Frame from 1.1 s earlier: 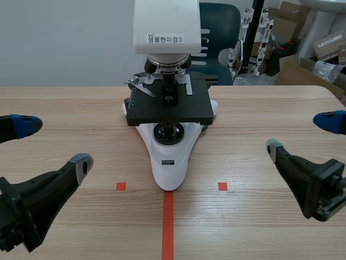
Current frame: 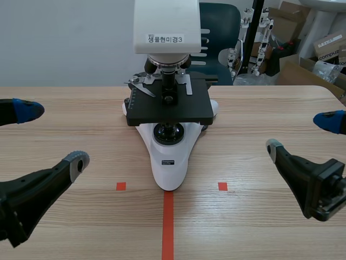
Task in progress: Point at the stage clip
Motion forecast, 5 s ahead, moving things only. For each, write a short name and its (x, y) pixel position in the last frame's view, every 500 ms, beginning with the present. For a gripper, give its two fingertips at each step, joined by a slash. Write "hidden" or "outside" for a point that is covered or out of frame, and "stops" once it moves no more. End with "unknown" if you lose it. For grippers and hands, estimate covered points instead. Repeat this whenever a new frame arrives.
robot's left gripper: (40, 117)/(79, 158) (49, 102)/(55, 115) (57, 91)/(57, 91) (72, 83)/(72, 83) (96, 90)/(96, 90) (117, 97)/(117, 97) (119, 87)/(119, 87) (118, 80)/(118, 80) stops

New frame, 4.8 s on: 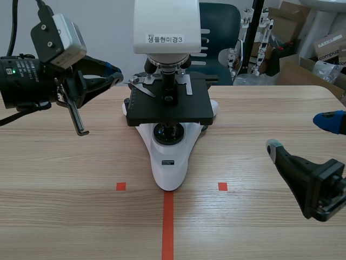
robot's left gripper: (119, 81)/(119, 81) (119, 81)/(119, 81) (119, 81)/(119, 81) (119, 81)/(119, 81) (118, 80)/(118, 80) (94, 50)/(102, 67) (15, 81)/(38, 117) outside/(13, 163) (21, 163)/(56, 195) (37, 117)/(76, 155) (45, 113)/(86, 152)

